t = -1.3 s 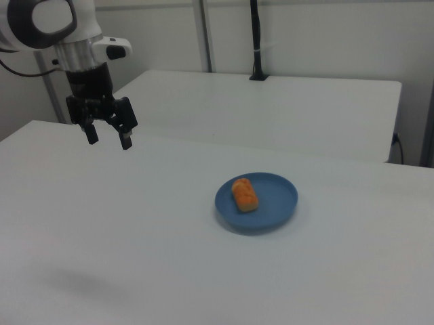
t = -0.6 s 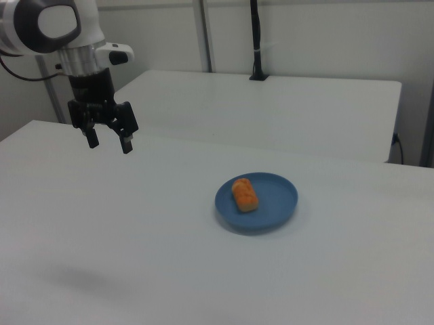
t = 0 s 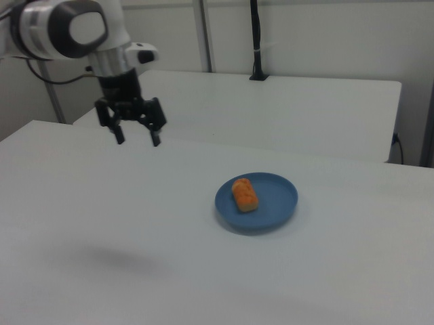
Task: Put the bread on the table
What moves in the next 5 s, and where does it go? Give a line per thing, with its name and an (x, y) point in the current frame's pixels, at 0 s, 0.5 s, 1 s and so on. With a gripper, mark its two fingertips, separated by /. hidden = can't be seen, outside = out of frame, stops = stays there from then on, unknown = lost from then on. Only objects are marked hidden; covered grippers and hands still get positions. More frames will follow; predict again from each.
golden bread loaf: (245, 195) (245, 195) (245, 195) (245, 195) (245, 194) (244, 194) (245, 189) (247, 181) (243, 154) (244, 150) (246, 167)
gripper: (159, 145)/(126, 144) (214, 147)/(180, 145) (254, 158)/(222, 158) (261, 178)/(231, 177) (262, 190)/(232, 189) (256, 192)/(236, 192) (251, 190)/(241, 190) (252, 178)/(243, 178) (251, 151)/(242, 151) (248, 142)/(238, 141) (256, 163)/(246, 161)

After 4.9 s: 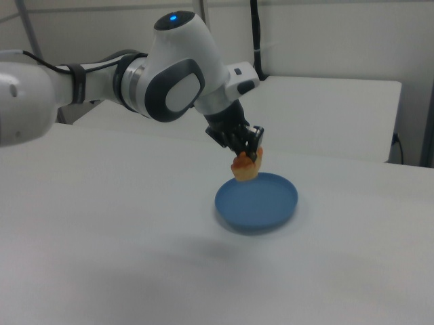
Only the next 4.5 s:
golden bread loaf: (247, 162) (240, 209) (234, 254) (233, 288) (233, 299) stops
gripper: (255, 159)/(245, 157) (251, 202)/(241, 199) (245, 255)/(235, 250) (241, 293)/(231, 287) (247, 304)/(225, 289) (252, 300)/(222, 280) (231, 224)/(201, 210) (158, 166)/(128, 160) (123, 145)/(91, 143) (123, 144)/(90, 141)

